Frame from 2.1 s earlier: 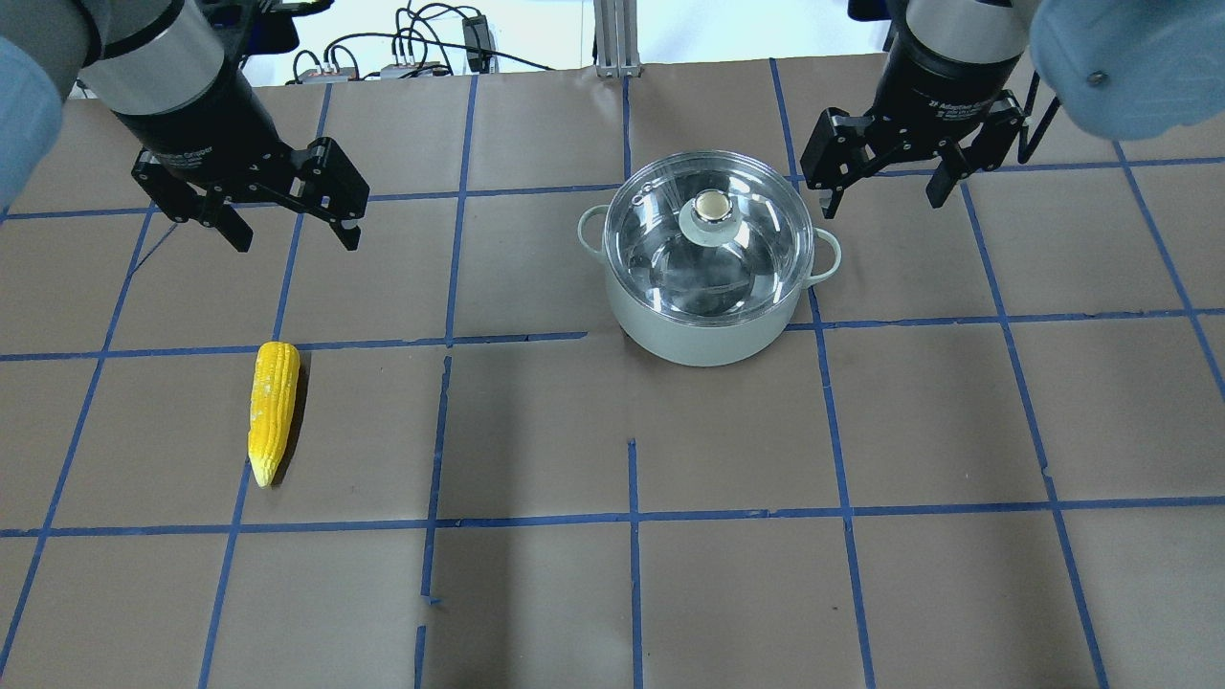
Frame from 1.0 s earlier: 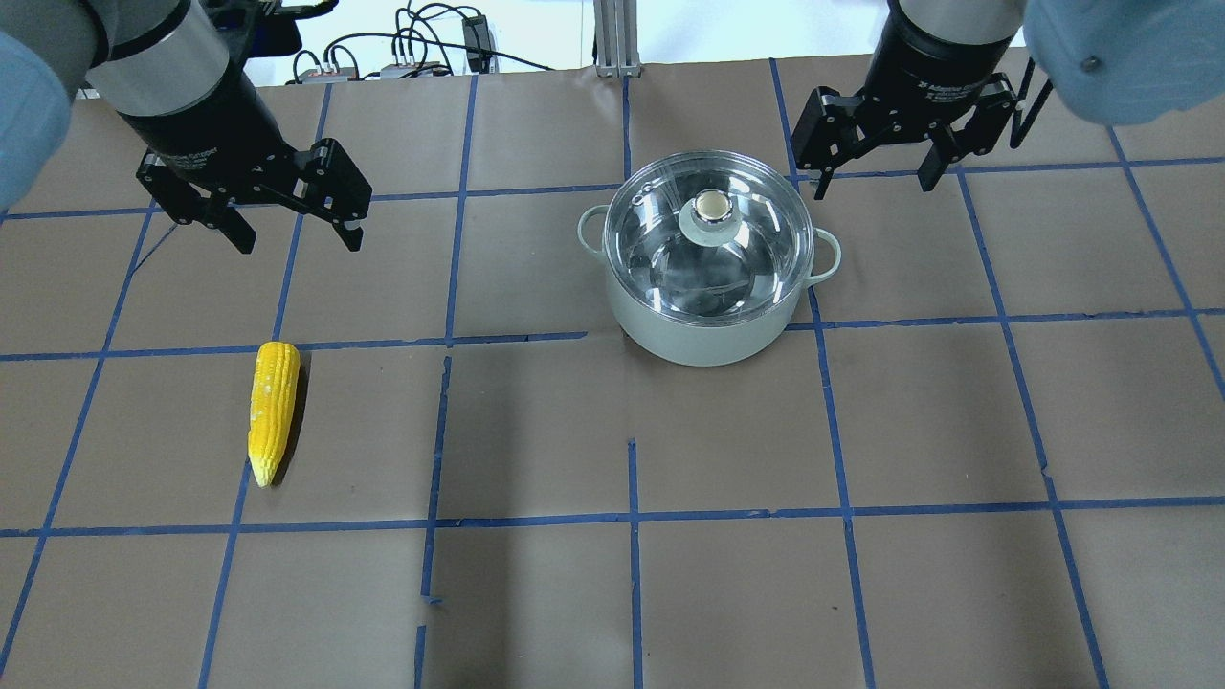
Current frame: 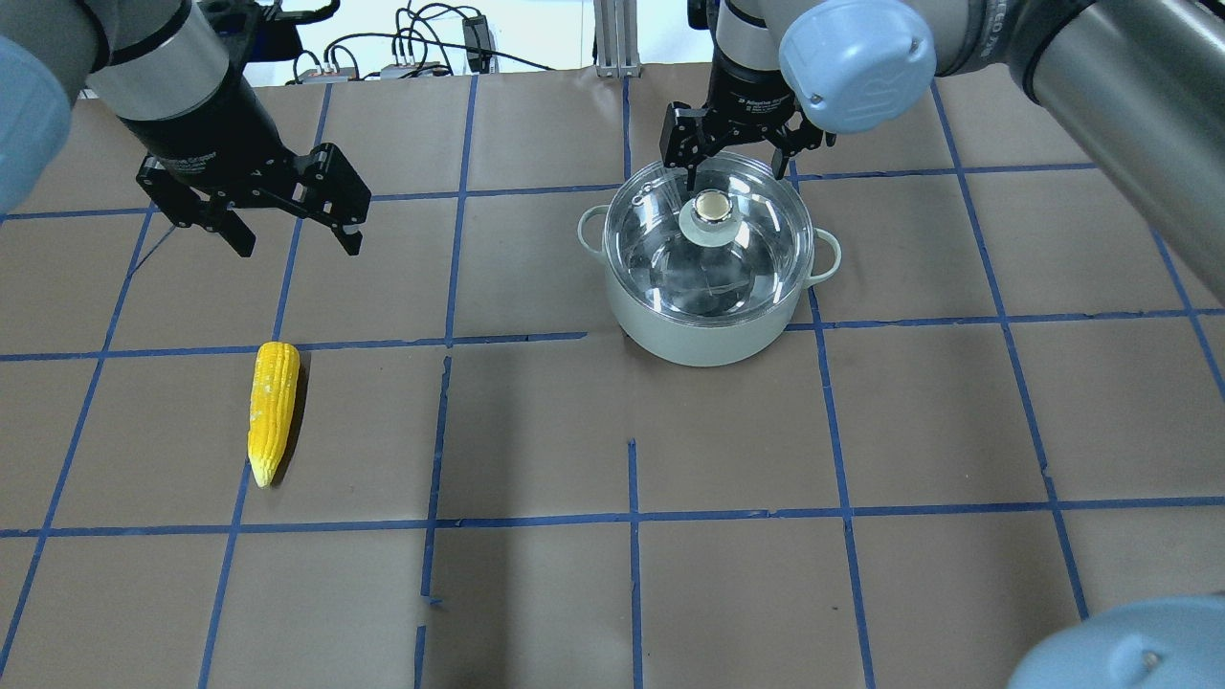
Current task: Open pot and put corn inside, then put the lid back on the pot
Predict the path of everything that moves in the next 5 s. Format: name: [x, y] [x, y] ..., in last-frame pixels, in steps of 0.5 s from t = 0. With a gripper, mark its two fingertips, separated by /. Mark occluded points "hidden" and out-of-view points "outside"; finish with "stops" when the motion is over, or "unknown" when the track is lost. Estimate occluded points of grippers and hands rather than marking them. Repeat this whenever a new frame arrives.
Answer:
yellow corn cob: [274, 411] [274, 411] [274, 411] [274, 411] [274, 411] [274, 411] [270, 407] [266, 402] [327, 346] [457, 282] [582, 232]
glass pot lid with knob: [708, 235] [708, 235] [708, 235] [707, 235] [706, 235] [704, 235] [774, 215] [847, 194] [880, 198] [893, 202] [936, 220]
robot's left gripper: [256, 248]/[354, 246] [251, 270]/[346, 269] [251, 308]/[337, 304] [232, 342]/[306, 339] [241, 363]/[308, 359] [245, 380]/[307, 376] [258, 392]/[303, 389] [265, 379]/[286, 377] [314, 321]/[334, 318] [443, 252]/[464, 247] [567, 200]/[588, 193]
robot's right gripper: [692, 186]/[773, 176] [681, 201]/[757, 191] [681, 211]/[753, 202] [683, 215]/[748, 207] [692, 219]/[733, 213] [686, 210]/[728, 204] [730, 169]/[778, 162] [829, 162]/[881, 155] [864, 167]/[917, 160] [874, 170]/[927, 163] [919, 190]/[971, 183]

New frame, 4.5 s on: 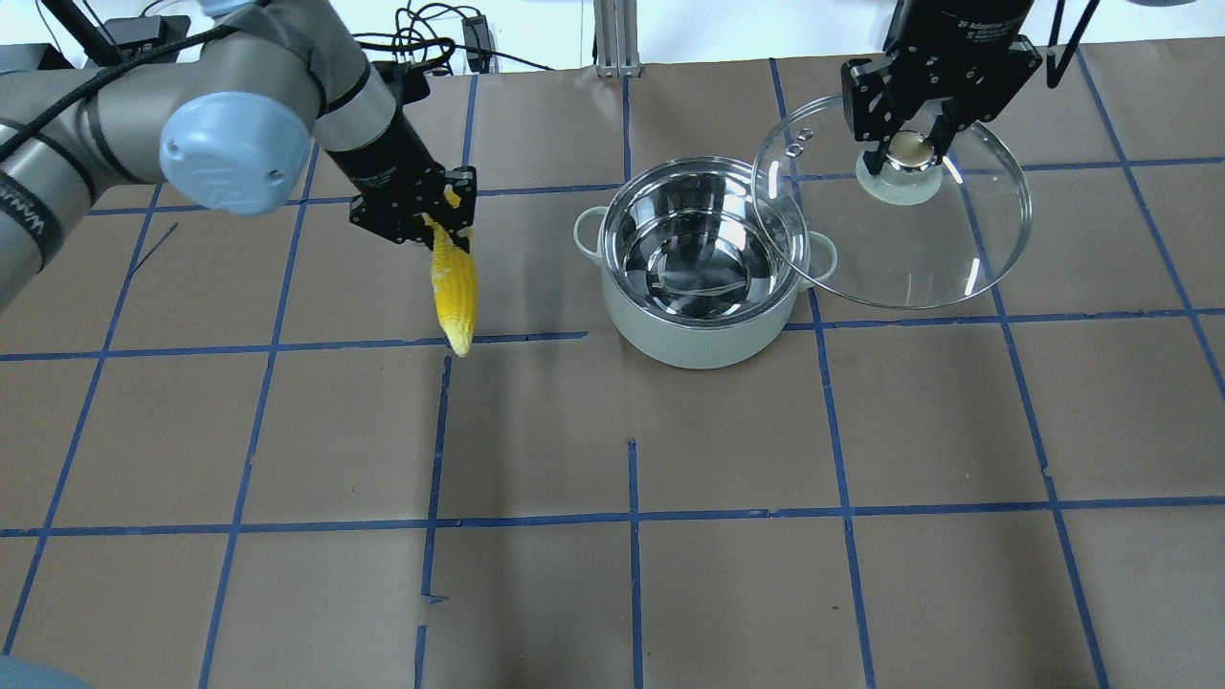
yellow corn cob: [454, 283] [578, 234] [631, 237] [674, 247] [712, 256] [688, 255] stops
glass pot lid with knob: [892, 201] [935, 220] [939, 225] [939, 228] [935, 230] [897, 215] [825, 220] [736, 233] [718, 238] [708, 241] [707, 240]
robot's left gripper: [440, 254]/[460, 249] [563, 201]/[584, 194] [650, 196]/[671, 190] [661, 203]/[698, 194] [630, 205]/[702, 190] [522, 222]/[596, 217] [366, 253]/[448, 246] [295, 217]/[389, 210] [288, 209]/[382, 207] stops
robot's right gripper: [872, 170]/[925, 162] [918, 190]/[970, 182] [921, 198]/[973, 191] [921, 200]/[972, 193] [920, 204]/[971, 196] [891, 187]/[943, 182] [791, 190]/[838, 186] [721, 210]/[764, 207] [704, 219]/[746, 216] [691, 221]/[732, 217] [689, 222]/[730, 218]

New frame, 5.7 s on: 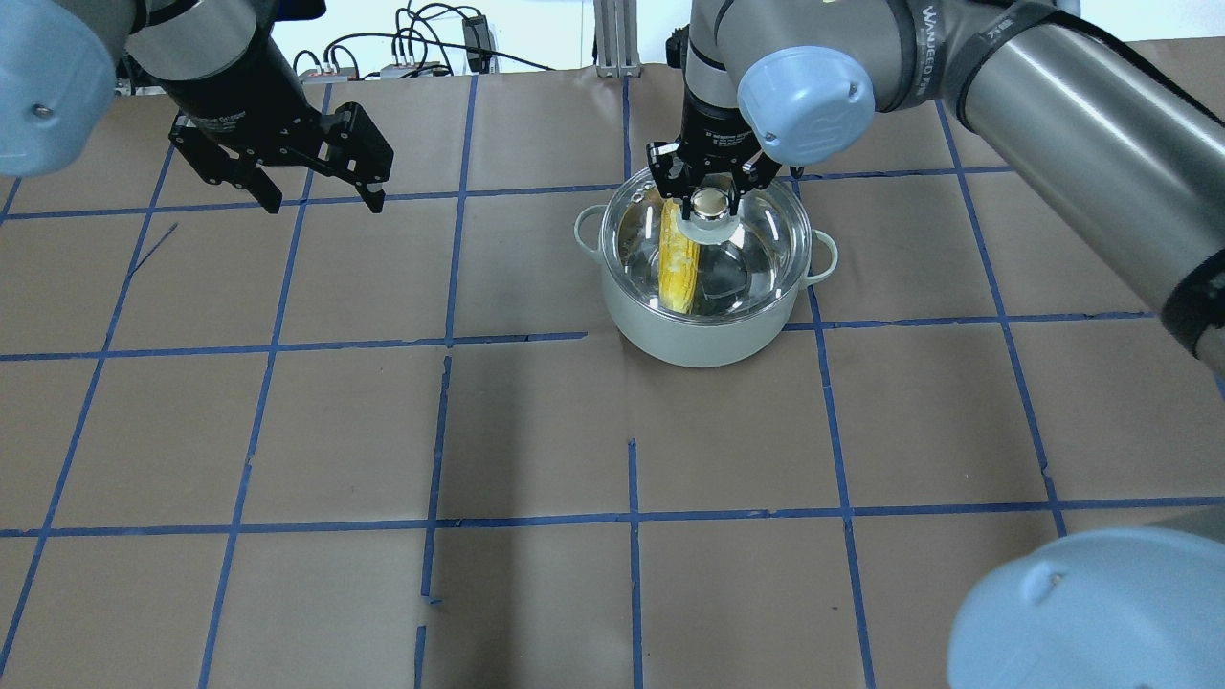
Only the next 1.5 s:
robot's right gripper: [688, 215]/[728, 212] [684, 203]/[725, 199] [679, 192]/[723, 189] [670, 182]/[734, 177]

